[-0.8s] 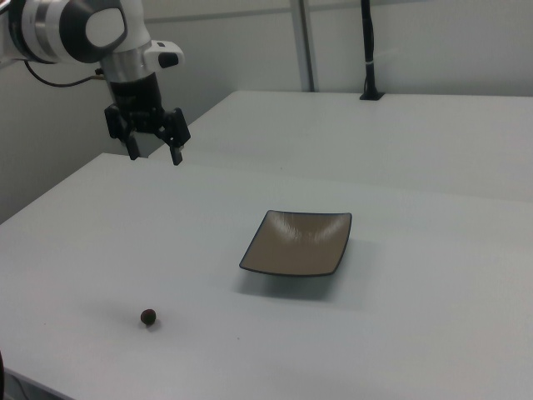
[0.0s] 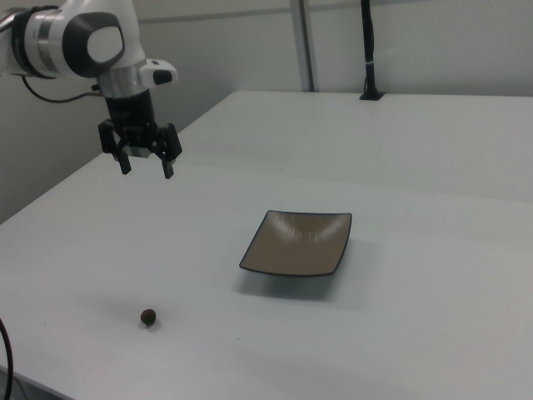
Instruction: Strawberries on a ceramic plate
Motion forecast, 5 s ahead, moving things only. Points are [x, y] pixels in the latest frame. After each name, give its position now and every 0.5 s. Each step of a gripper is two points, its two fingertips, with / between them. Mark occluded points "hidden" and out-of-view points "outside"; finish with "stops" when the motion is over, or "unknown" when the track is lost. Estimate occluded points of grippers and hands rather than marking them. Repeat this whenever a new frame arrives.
small red strawberry: [148, 317] [148, 317] [148, 317] [148, 317] [148, 317] [149, 317] [149, 317] [164, 278] [181, 236] [201, 201] [242, 209]
gripper: [170, 176]/[131, 173] [157, 204]/[116, 204] [145, 242]/[103, 247] [149, 272]/[107, 282] [156, 296]/[114, 308] [167, 311]/[127, 324] [160, 317]/[145, 323] [156, 309]/[142, 314] [169, 239]/[154, 243] [216, 203]/[201, 205] [262, 207]/[248, 209]

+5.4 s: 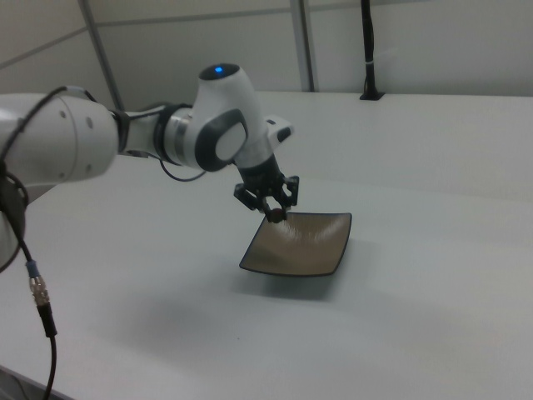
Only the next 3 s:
small red strawberry: [277, 215] [284, 229] [292, 242] [296, 250] stops
gripper: [287, 218]/[274, 220] [303, 239]/[290, 240] [312, 235]/[278, 238] [291, 203]/[253, 201] [235, 175]/[200, 169] [202, 172]/[168, 165] [205, 177]/[171, 170]

